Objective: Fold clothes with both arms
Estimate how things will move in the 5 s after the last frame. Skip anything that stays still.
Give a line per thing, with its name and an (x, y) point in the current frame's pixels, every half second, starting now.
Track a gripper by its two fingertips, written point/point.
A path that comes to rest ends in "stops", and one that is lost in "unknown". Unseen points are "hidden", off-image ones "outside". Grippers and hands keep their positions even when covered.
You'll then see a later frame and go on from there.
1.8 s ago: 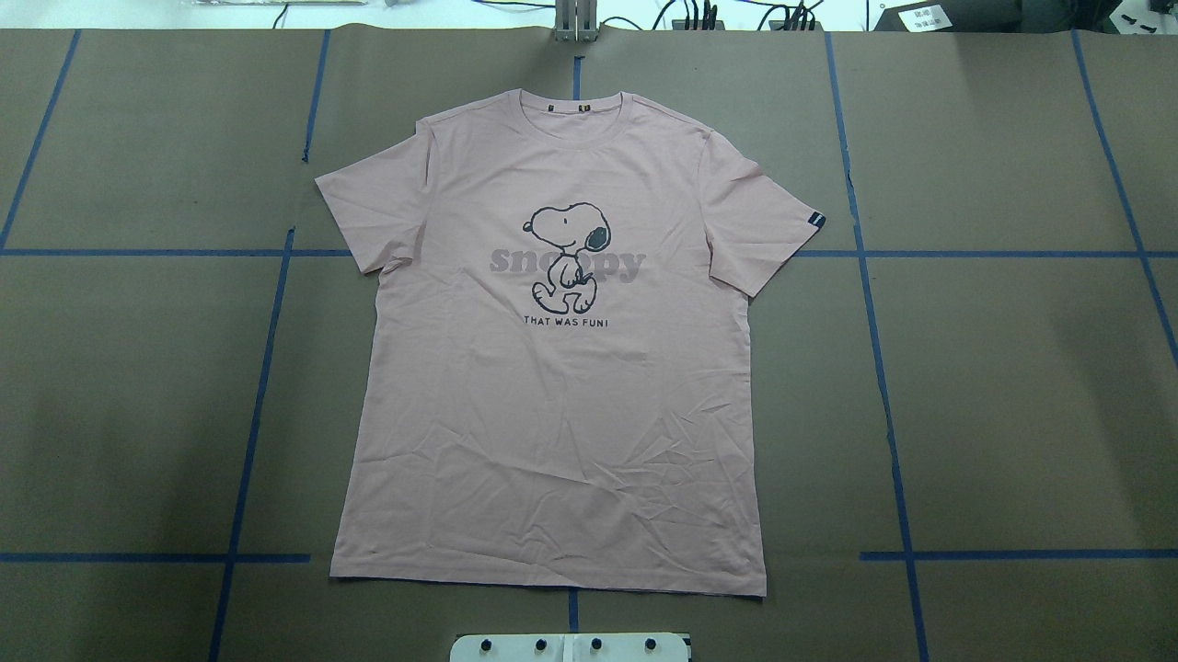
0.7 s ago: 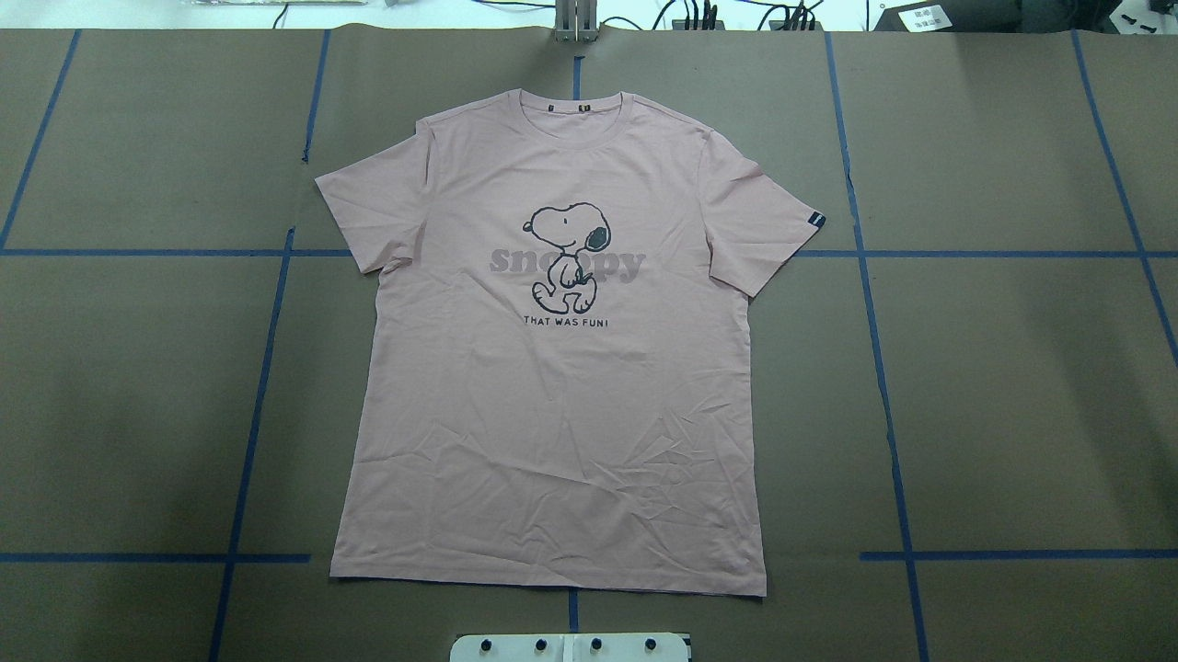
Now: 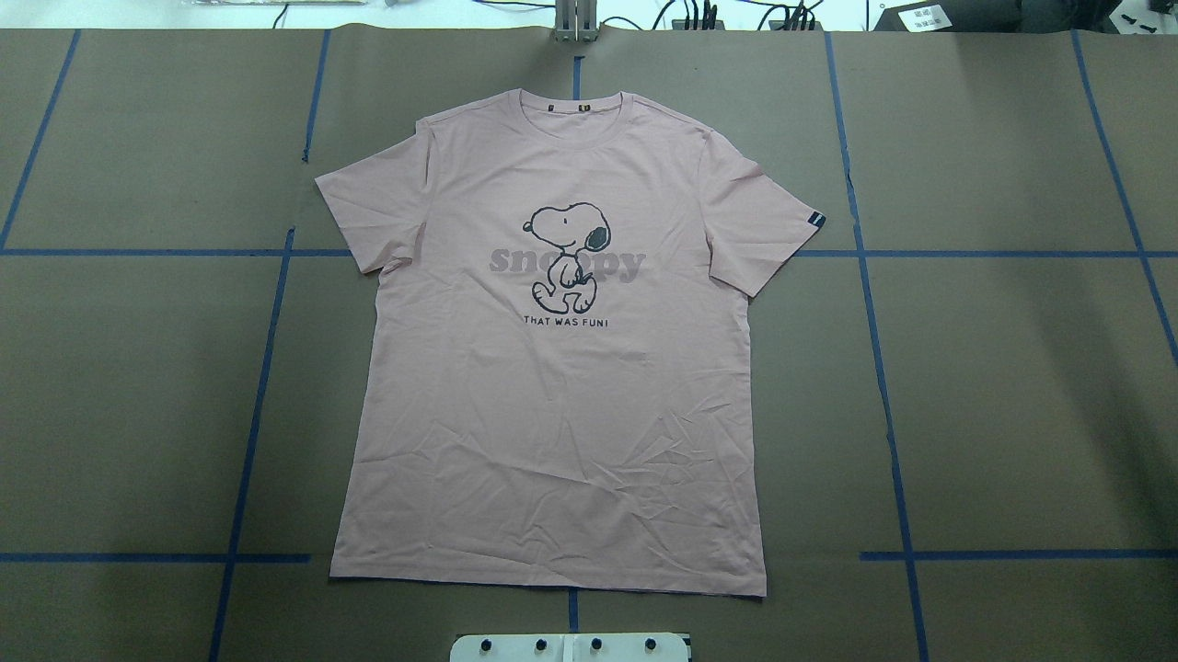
robot's right gripper: outside outside (1043, 102)/(1110, 92) (877, 129)/(938, 126) (796, 165)/(857, 166) (786, 189)/(840, 192) (795, 210)/(842, 213) (790, 221)/(835, 223) (793, 220)/(833, 222) (801, 221)/(824, 222) (806, 213)/(806, 213)

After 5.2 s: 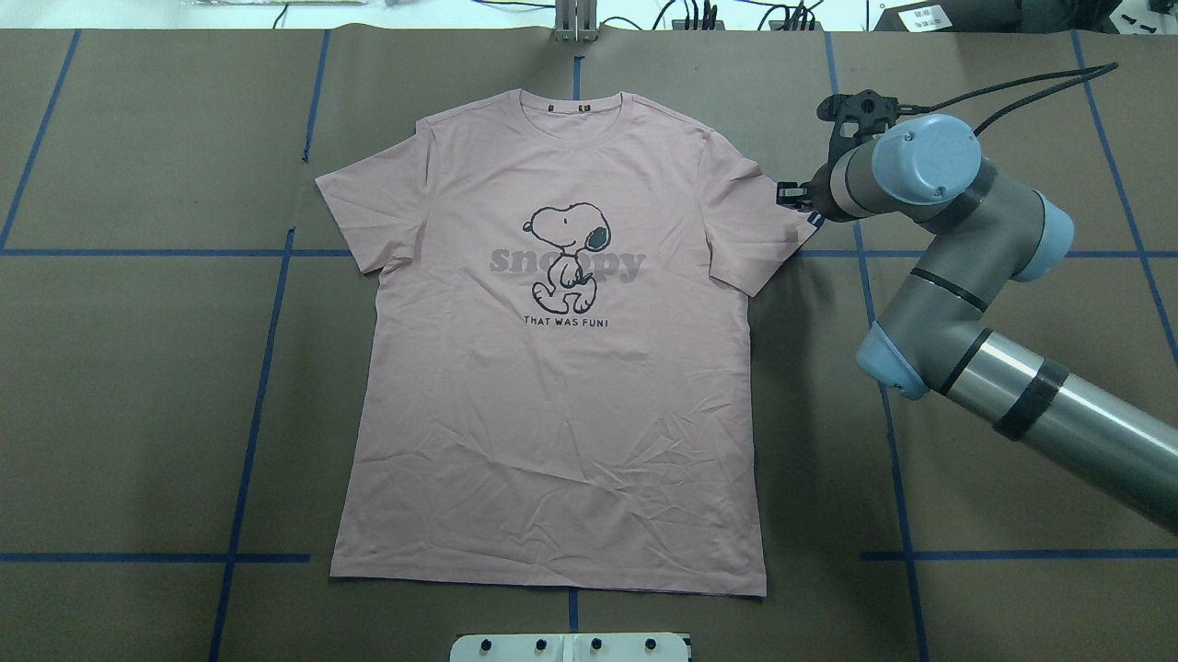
robot's right gripper: (801, 206)/(801, 206) (807, 205)/(809, 205) (800, 215)/(830, 216) (801, 218)/(829, 219) (803, 220)/(830, 221) (808, 216)/(810, 216) (791, 198)/(792, 198) (718, 181)/(719, 181) (680, 190)/(681, 190) (663, 198)/(680, 199) (640, 176)/(704, 175)

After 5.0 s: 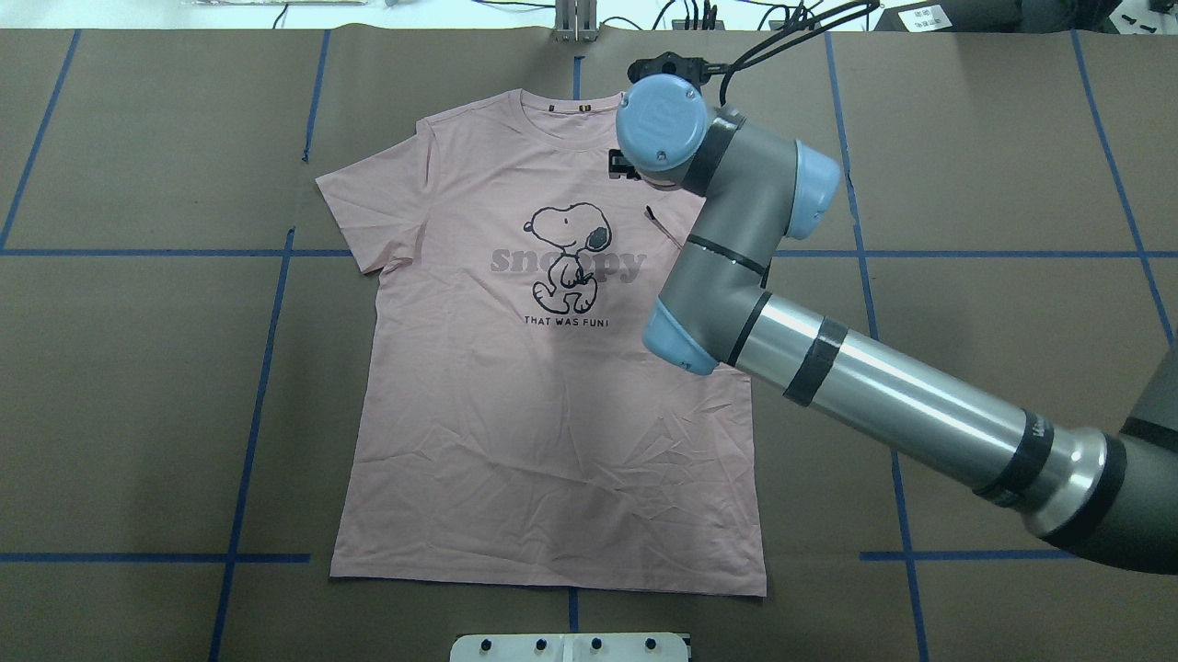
robot's left gripper: outside (81, 82)/(141, 101) (235, 116)/(273, 120) (304, 156)/(338, 157) (314, 170)/(343, 171) (313, 175)/(341, 177) (316, 179)/(339, 180) (318, 180)/(336, 181) (329, 180)/(330, 180) (347, 166)/(347, 166) (400, 169)/(401, 169)
robot's right gripper: (643, 172)/(707, 171) (731, 114)/(798, 106) (872, 100)/(936, 87) (888, 101)/(952, 88) stops

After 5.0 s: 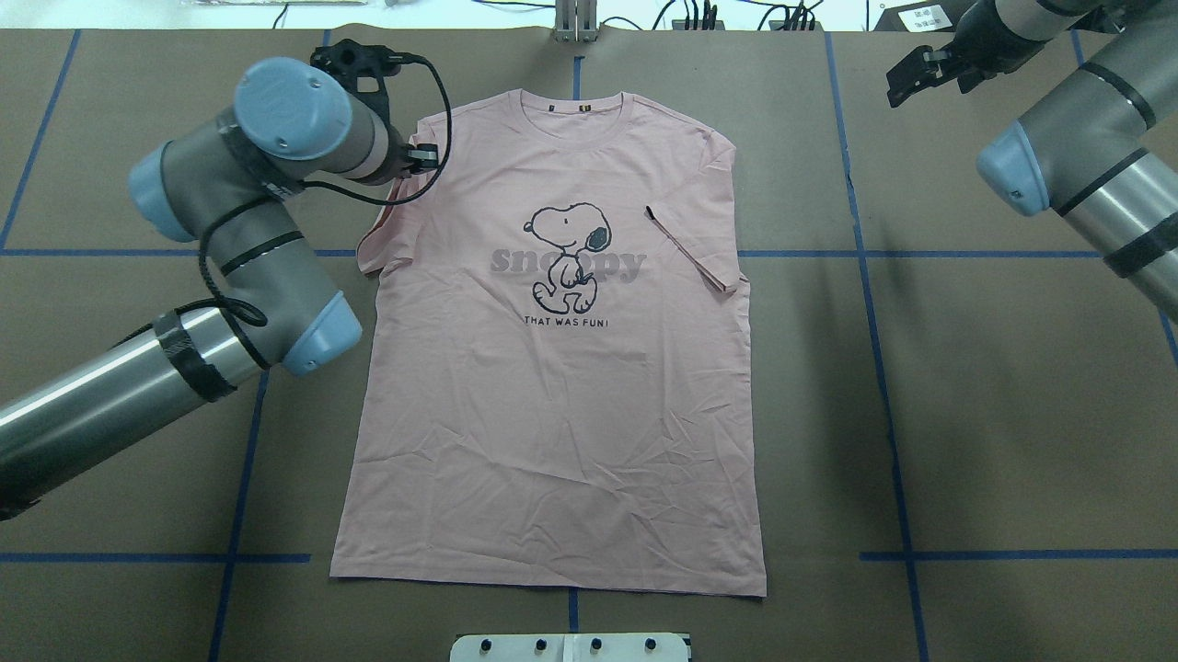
robot's left gripper: (406, 170)/(407, 170) (472, 174)/(473, 174) (475, 175)/(494, 175) (433, 200)/(497, 203) (409, 300)/(478, 304) (388, 459)/(456, 452) (345, 564)/(399, 552) (332, 582)/(380, 573) (331, 582)/(374, 574) stops
robot's right gripper: (892, 102)/(957, 89) (890, 101)/(955, 88) (886, 99)/(951, 87) (834, 143)/(902, 140) (778, 327)/(851, 331) (752, 486)/(819, 504) (742, 557)/(803, 575) stops

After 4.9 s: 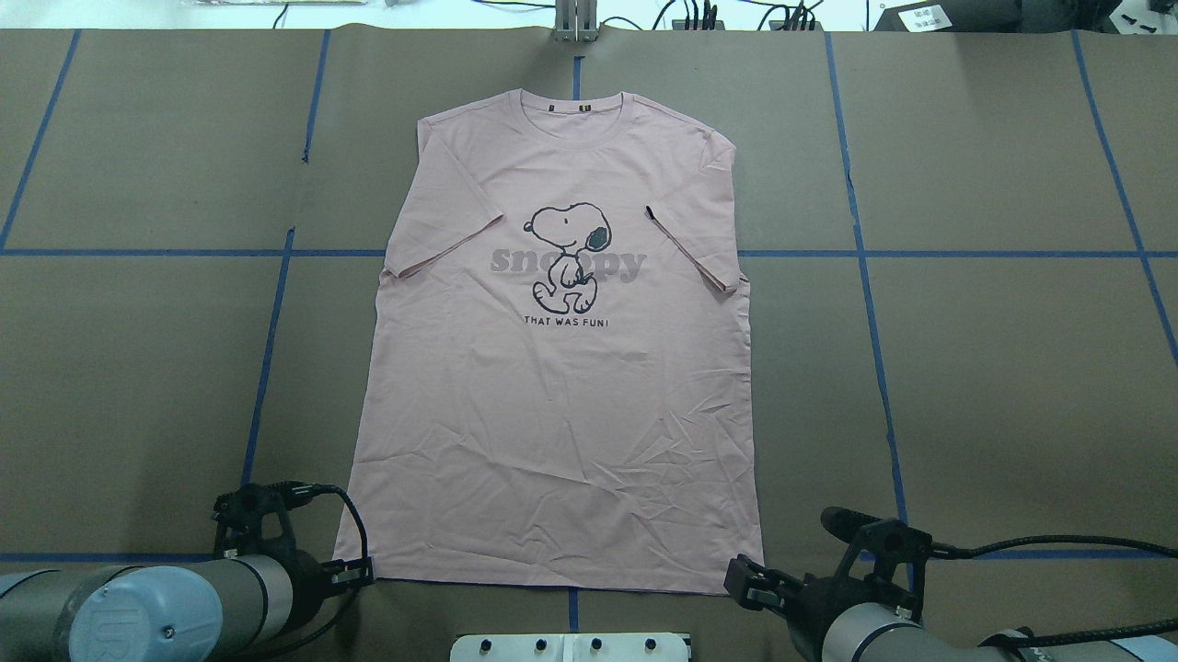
pink Snoopy T-shirt: (560, 351) (560, 351) (560, 351) (560, 351) (560, 351) (560, 351) (560, 351) (560, 351) (560, 351) (564, 361) (579, 395)
robot's left gripper: (335, 574)/(370, 567) (332, 572)/(370, 565) (333, 571)/(369, 565) (349, 568)/(357, 567) (356, 565)/(357, 565) (359, 565)/(359, 564) (359, 564)/(360, 564) (358, 565)/(359, 564) (358, 565)/(360, 565) (361, 565)/(362, 565) (347, 557)/(348, 557)
robot's right gripper: (739, 564)/(801, 581) (739, 563)/(801, 580) (739, 563)/(801, 580) (739, 563)/(800, 581) (716, 565)/(753, 580) (726, 564)/(756, 579) (737, 564)/(768, 579) (739, 565)/(772, 581) (744, 569)/(761, 577) (751, 569)/(752, 570) (804, 576)/(805, 577)

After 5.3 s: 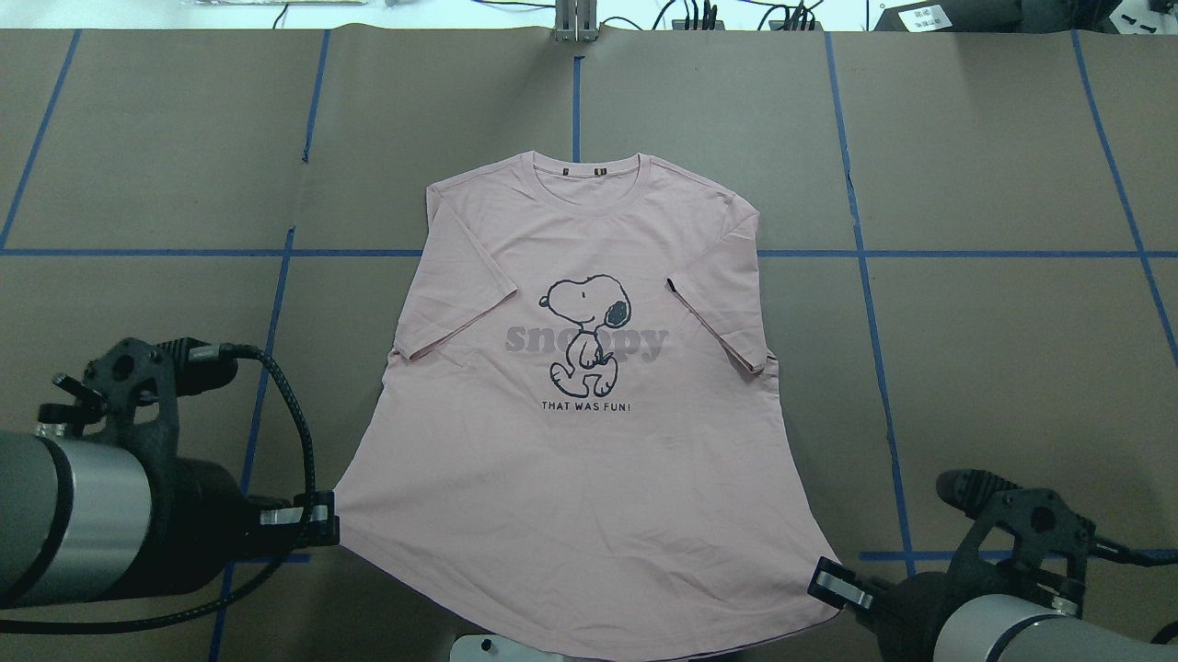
pink Snoopy T-shirt: (589, 416) (589, 377) (582, 308) (582, 298) (582, 289) stops
robot's left gripper: (335, 526)/(337, 526) (351, 422)/(352, 422) (365, 280)/(366, 280) (384, 216)/(385, 216) (393, 185)/(393, 185) (381, 165)/(415, 167) (354, 166)/(418, 172) (341, 235)/(405, 243) (372, 342)/(421, 341) (381, 374)/(425, 374) (385, 389)/(425, 389)
robot's right gripper: (838, 583)/(839, 584) (806, 486)/(807, 486) (780, 300)/(781, 300) (778, 217)/(779, 217) (766, 191)/(767, 191) (745, 184)/(762, 187) (733, 172)/(790, 176) (755, 175)/(819, 173) stops

